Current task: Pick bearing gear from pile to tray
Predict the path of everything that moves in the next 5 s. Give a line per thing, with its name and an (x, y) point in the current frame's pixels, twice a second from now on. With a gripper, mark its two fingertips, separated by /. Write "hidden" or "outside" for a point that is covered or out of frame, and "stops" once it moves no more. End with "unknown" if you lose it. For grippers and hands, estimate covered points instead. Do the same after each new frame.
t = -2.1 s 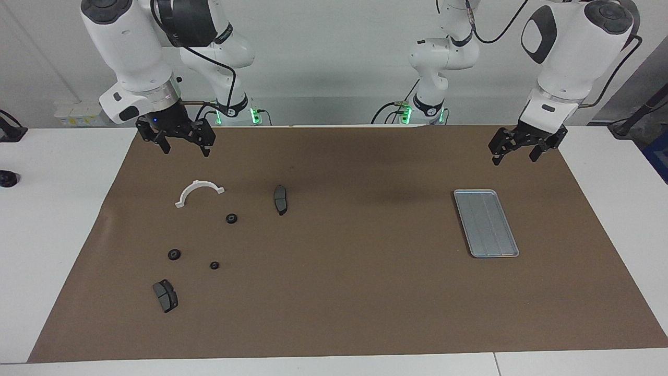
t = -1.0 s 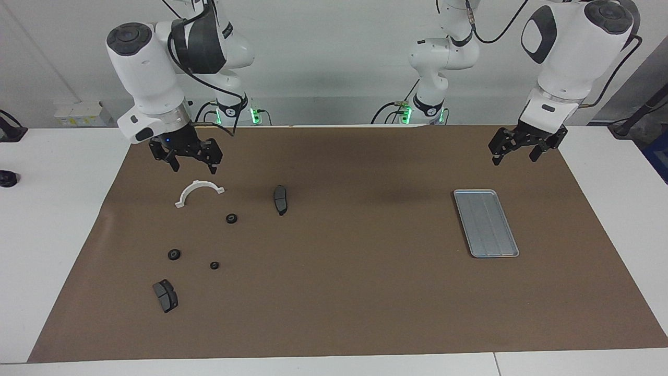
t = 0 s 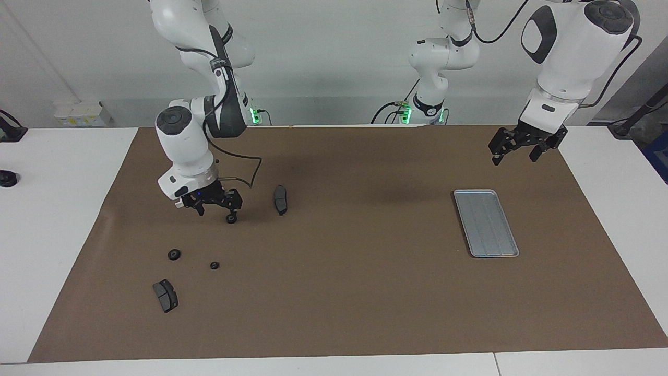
black bearing gear: (232, 218) (232, 218) (232, 218) (234, 219) (256, 217) (323, 215) (370, 215) (380, 212) stops
robot's left gripper: (497, 163)/(533, 159) (497, 163)/(533, 159) (497, 163)/(533, 159) (497, 163)/(533, 159) (497, 163)/(533, 159) (497, 163)/(533, 159) (497, 163)/(533, 159) (496, 163)/(532, 159) (497, 163)/(532, 159) (454, 172)/(488, 168) (389, 196)/(418, 193)
robot's right gripper: (209, 221)/(238, 222) (214, 223)/(242, 224) (227, 223)/(241, 223) (230, 222)/(240, 222) (269, 217)/(279, 218) (326, 216)/(336, 217) (365, 220)/(376, 222) (376, 215)/(386, 216) (367, 215)/(391, 219) (320, 215)/(350, 221) (237, 201)/(268, 205)

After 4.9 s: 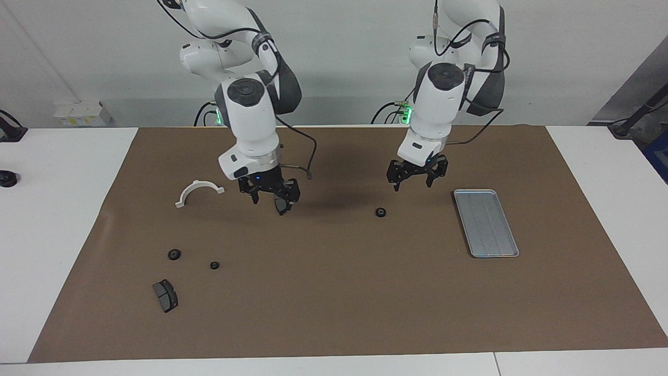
black bearing gear: (381, 212) (381, 212) (381, 212) (381, 212) (384, 213) (418, 221) (464, 221) (482, 216) stops
black bearing gear: (174, 254) (174, 254) (174, 254) (174, 254) (174, 254) (179, 253) (203, 247) (269, 235) (333, 223) (355, 219) (359, 217)
robot's left gripper: (398, 191)/(428, 186) (369, 208)/(396, 206) (366, 216)/(387, 214) (371, 216)/(385, 215) (375, 216)/(385, 215) (419, 227)/(429, 225) (482, 224)/(493, 223) (482, 217)/(500, 217) (471, 223)/(499, 223) (443, 228)/(470, 227) (427, 235)/(453, 231)
robot's right gripper: (260, 202)/(290, 208) (183, 206)/(216, 207) (156, 230)/(188, 229) (157, 248)/(186, 247) (161, 256)/(181, 256) (169, 257)/(180, 257) (219, 244)/(230, 245) (274, 232)/(285, 235) (331, 223)/(341, 226) (354, 221)/(364, 224) (352, 219)/(366, 223)

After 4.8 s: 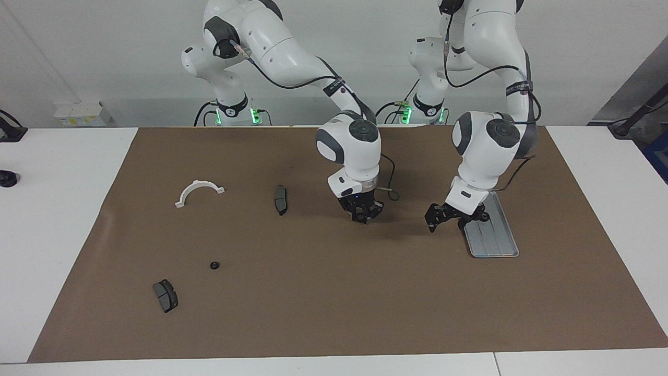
black bearing gear: (359, 217) (359, 217) (359, 217) (359, 217) (359, 217) (364, 217) (425, 227) (470, 221) (471, 209) (466, 205) (466, 205)
small black bearing gear: (214, 265) (214, 265) (214, 265) (214, 265) (214, 265) (214, 265) (214, 265) (214, 265) (214, 265) (214, 266) (254, 252)
robot's left gripper: (434, 231)/(461, 228) (412, 239)/(437, 235) (369, 234)/(391, 232) (351, 225)/(371, 224) (354, 222)/(367, 221) (359, 221)/(369, 220) (429, 238)/(439, 235) (477, 219)/(488, 218) (465, 206)/(475, 206) (461, 207)/(488, 206) (448, 217)/(477, 215)
robot's right gripper: (355, 220)/(365, 223) (341, 218)/(367, 226) (280, 216)/(310, 224) (221, 201)/(253, 205) (190, 206)/(224, 206) (186, 240)/(218, 240) (190, 262)/(219, 262) (198, 266)/(220, 266) (202, 266)/(220, 266) (209, 267)/(217, 268) (249, 252)/(257, 253)

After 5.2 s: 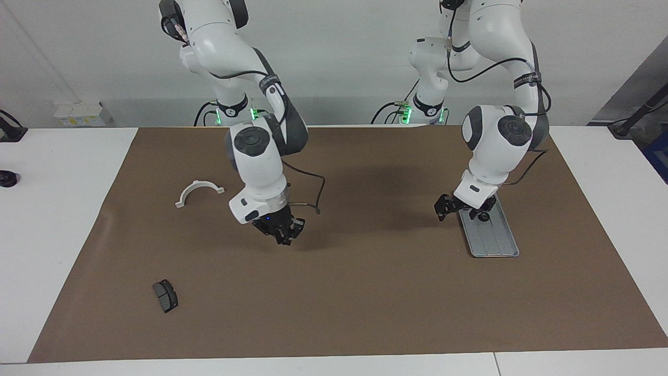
small black bearing gear: (284, 241) (337, 218) (360, 213) (367, 215) stops
robot's left gripper: (443, 220)/(472, 218) (443, 222)/(472, 220) (443, 224)/(472, 222) (428, 228)/(456, 224) (368, 224)/(394, 221) (355, 217)/(377, 215) (358, 215)/(372, 214) (361, 216)/(371, 215) (363, 218)/(371, 218) (367, 221)/(374, 220) (372, 223)/(379, 223)
robot's right gripper: (278, 242)/(286, 243) (330, 221)/(337, 222) (361, 215)/(368, 215) (349, 217)/(371, 221) (283, 213)/(312, 219) (213, 186)/(246, 191) (165, 161)/(203, 163) (167, 160)/(204, 162) (169, 161)/(206, 162) (172, 158)/(208, 160) (166, 156)/(202, 158)

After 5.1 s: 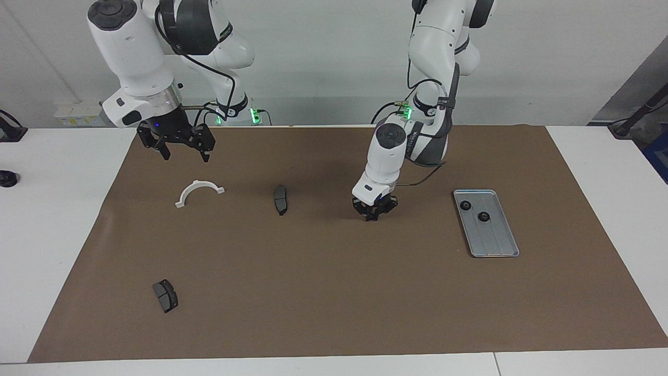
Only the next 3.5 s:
small black bearing gear: (371, 217) (435, 225) (493, 217) (494, 203) stops
robot's left gripper: (376, 225)/(383, 224) (451, 239)/(458, 237) (495, 219)/(502, 219) (495, 206)/(502, 206) (486, 205)/(507, 207) (500, 204)/(528, 205) (503, 179)/(534, 179) (511, 164)/(547, 162)

